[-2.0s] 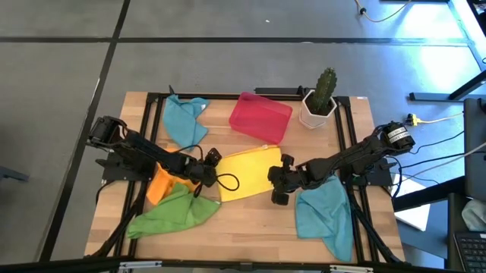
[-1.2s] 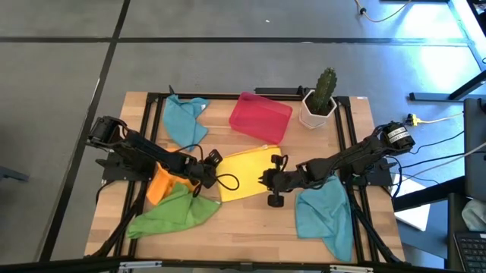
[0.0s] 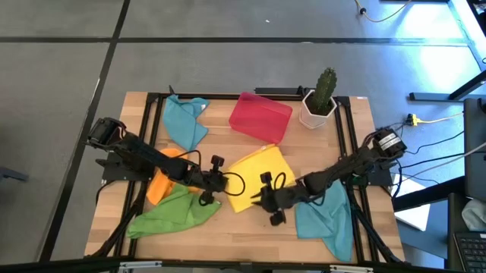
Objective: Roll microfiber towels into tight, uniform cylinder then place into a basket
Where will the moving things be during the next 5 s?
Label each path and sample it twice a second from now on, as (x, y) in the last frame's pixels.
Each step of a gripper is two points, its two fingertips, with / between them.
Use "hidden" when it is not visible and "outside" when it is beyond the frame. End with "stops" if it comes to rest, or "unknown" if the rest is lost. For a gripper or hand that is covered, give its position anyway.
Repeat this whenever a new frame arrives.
yellow microfiber towel: (258, 177) (259, 177) (259, 178) (256, 184) (253, 190) (251, 196) (249, 205) (248, 205) (248, 201) stops
robot's left gripper: (228, 180)/(228, 181) (228, 182)/(228, 182) (227, 181)/(227, 181) (228, 178)/(228, 178) (223, 180)/(223, 180) (218, 217)/(218, 217) (217, 232)/(217, 232) (221, 223)/(220, 224) (227, 218)/(222, 226) (231, 223)/(226, 233) (229, 229)/(225, 240)
robot's right gripper: (252, 205)/(251, 200) (246, 223)/(241, 212) (242, 218)/(239, 209) (241, 211)/(240, 208) (244, 213)/(244, 212) (258, 234)/(258, 234) (264, 241)/(264, 241) (262, 217)/(262, 217) (260, 205)/(260, 205) (257, 197)/(257, 197) (257, 197)/(257, 197)

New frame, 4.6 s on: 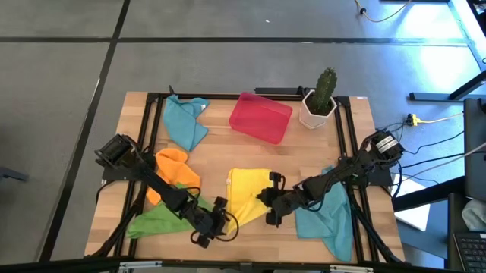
yellow microfiber towel: (248, 197) (248, 197) (248, 197) (250, 197) (251, 190) (250, 185) (250, 182) stops
robot's left gripper: (231, 223)/(227, 234) (230, 226)/(227, 237) (232, 225)/(229, 235) (231, 228)/(231, 229) (234, 194)/(234, 194) (233, 175)/(233, 175) (233, 168)/(233, 171) (232, 164)/(232, 168) (234, 159)/(233, 167) (235, 163)/(235, 170) (232, 159)/(232, 167)
robot's right gripper: (257, 197)/(257, 197) (257, 197)/(257, 197) (257, 197)/(257, 197) (262, 205)/(262, 205) (267, 188)/(267, 188) (271, 173)/(271, 173) (270, 171)/(270, 170) (269, 172)/(273, 165) (269, 171)/(273, 163) (269, 167)/(269, 166) (271, 165)/(271, 164)

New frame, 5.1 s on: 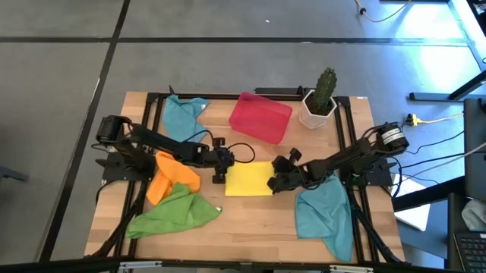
robot's left gripper: (231, 157)/(231, 164) (234, 164)/(234, 172) (233, 185)/(231, 194) (231, 191)/(227, 202) (231, 189)/(226, 198) (231, 187)/(226, 195) (229, 187)/(227, 190) (228, 186)/(228, 186) (230, 192)/(230, 192) stops
robot's right gripper: (272, 163)/(273, 163) (271, 168)/(271, 168) (269, 187)/(270, 186) (271, 198)/(271, 189) (273, 198)/(272, 189) (274, 196)/(272, 189) (273, 194)/(272, 189) (273, 193)/(272, 188) (271, 198)/(269, 192) (272, 201)/(269, 189) (271, 197)/(269, 188)

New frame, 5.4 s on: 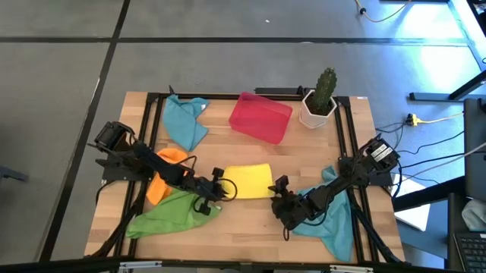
yellow microfiber towel: (248, 181) (247, 182) (247, 184) (247, 188) (246, 185) (244, 188) (243, 190) (242, 184) (241, 180) stops
robot's left gripper: (229, 196)/(229, 196) (227, 196)/(227, 196) (225, 197)/(225, 197) (227, 202)/(227, 202) (222, 193)/(222, 193) (222, 186)/(222, 186) (218, 207)/(218, 207) (216, 189)/(216, 189) (221, 181)/(220, 183) (223, 176)/(221, 184) (225, 193)/(221, 201)
robot's right gripper: (272, 195)/(270, 186) (270, 195)/(269, 188) (268, 196)/(267, 195) (268, 200)/(268, 199) (268, 200)/(268, 200) (269, 192)/(269, 192) (266, 212)/(266, 212) (265, 196)/(265, 196) stops

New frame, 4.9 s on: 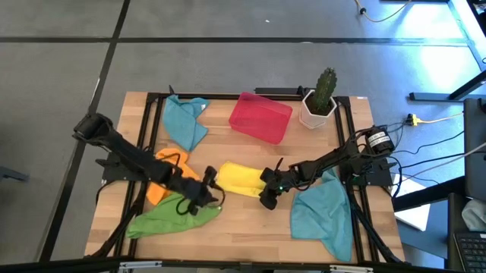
robot's left gripper: (224, 191)/(219, 200) (230, 188)/(227, 197) (230, 183)/(228, 191) (229, 181)/(227, 189) (229, 184)/(228, 188) (231, 188)/(231, 188) (230, 188)/(230, 188) (230, 188)/(229, 190) (227, 171)/(226, 180) (228, 184)/(224, 194) (234, 184)/(229, 192)
robot's right gripper: (263, 196)/(263, 196) (263, 197)/(263, 196) (262, 197)/(263, 196) (262, 200)/(263, 194) (263, 198)/(263, 188) (258, 204)/(257, 192) (247, 189)/(247, 187) (247, 182)/(247, 182) stops

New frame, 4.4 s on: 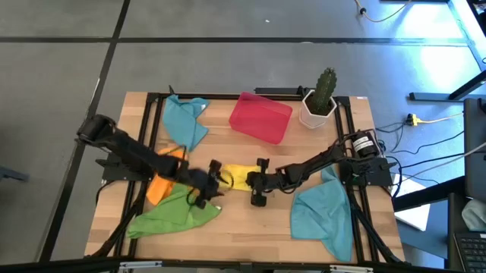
robot's left gripper: (228, 184)/(224, 194) (233, 185)/(228, 193) (234, 177)/(229, 184) (230, 181)/(228, 184) (230, 183)/(230, 183) (229, 189)/(229, 189) (229, 190)/(229, 190) (229, 190)/(229, 190) (229, 186)/(229, 186) stops
robot's right gripper: (247, 182)/(248, 182) (247, 183)/(247, 182) (247, 184)/(247, 184) (247, 184)/(247, 184) (250, 181)/(250, 179) (257, 200)/(255, 188) (258, 197)/(257, 187) (261, 191)/(260, 190) (261, 195)/(261, 194) (264, 195)/(265, 194) (262, 190)/(262, 190)

